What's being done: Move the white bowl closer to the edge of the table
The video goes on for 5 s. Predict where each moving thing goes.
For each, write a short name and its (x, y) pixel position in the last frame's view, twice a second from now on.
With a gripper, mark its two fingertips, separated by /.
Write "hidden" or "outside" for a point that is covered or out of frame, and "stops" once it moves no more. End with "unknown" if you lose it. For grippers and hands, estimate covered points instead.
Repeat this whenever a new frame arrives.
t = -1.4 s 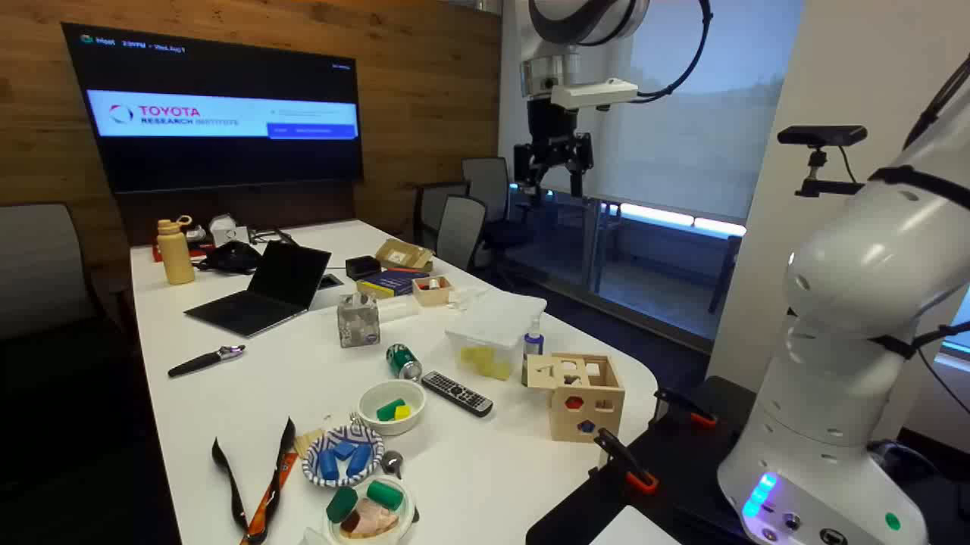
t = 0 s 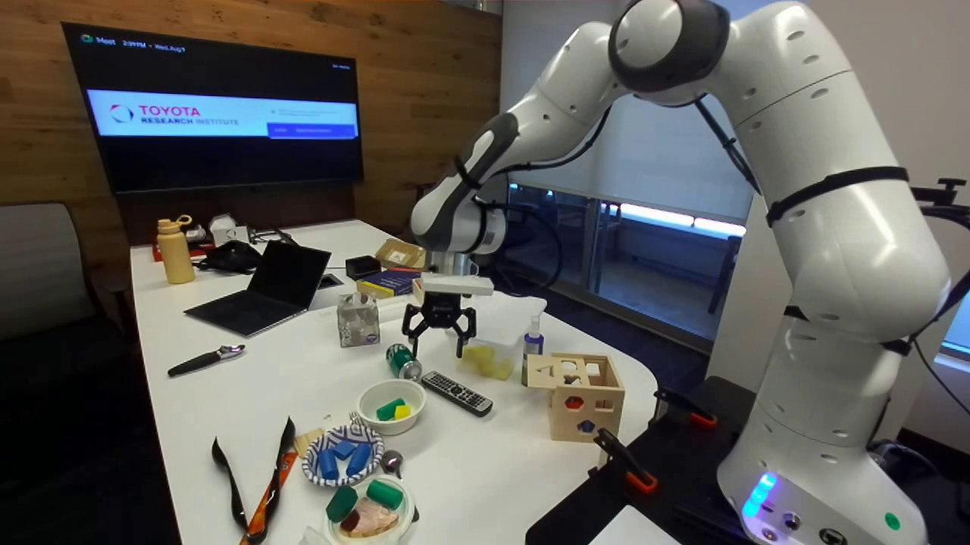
white bowl: (391, 407) (391, 407) (378, 403) (367, 399) (399, 392) (424, 399) (440, 418) (455, 434) (467, 449) (477, 465) (482, 472)
green block: (390, 409) (390, 409) hidden hidden hidden hidden hidden hidden (473, 451) (478, 464) (482, 474)
yellow block: (402, 412) (402, 412) hidden hidden hidden hidden hidden hidden hidden (471, 483) (471, 483)
gripper: (458, 355)/(417, 355) (436, 398)/(401, 397) (411, 387)/(397, 385) (398, 389)/(394, 389) (427, 382)/(423, 381) (458, 392)/(454, 391) (475, 413)/(471, 412) (491, 430)/(487, 430) (504, 444)/(499, 444) (539, 475)/(512, 473) (542, 451)/(499, 444)

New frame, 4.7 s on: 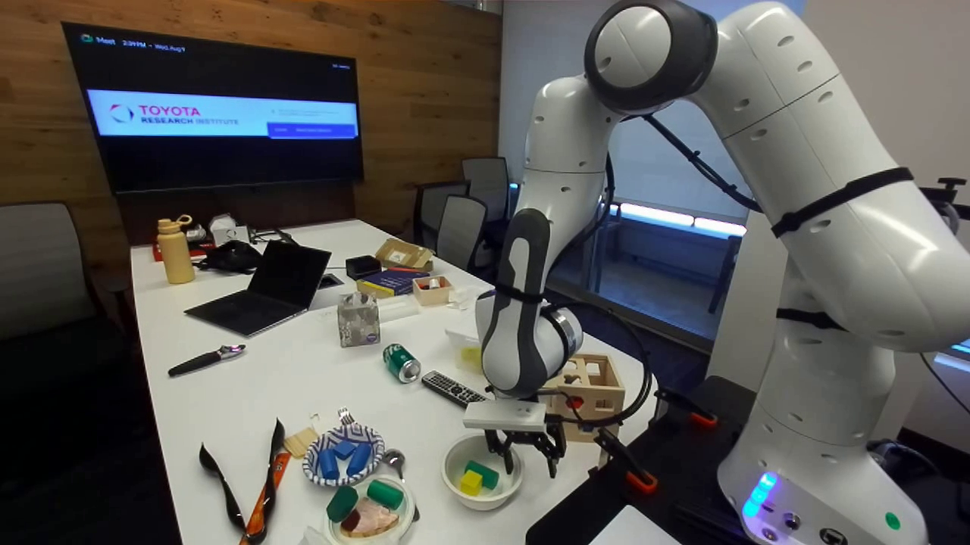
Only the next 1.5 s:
gripper: (550, 473)/(512, 470) (526, 414)/(484, 404) (501, 332)/(459, 323) unknown

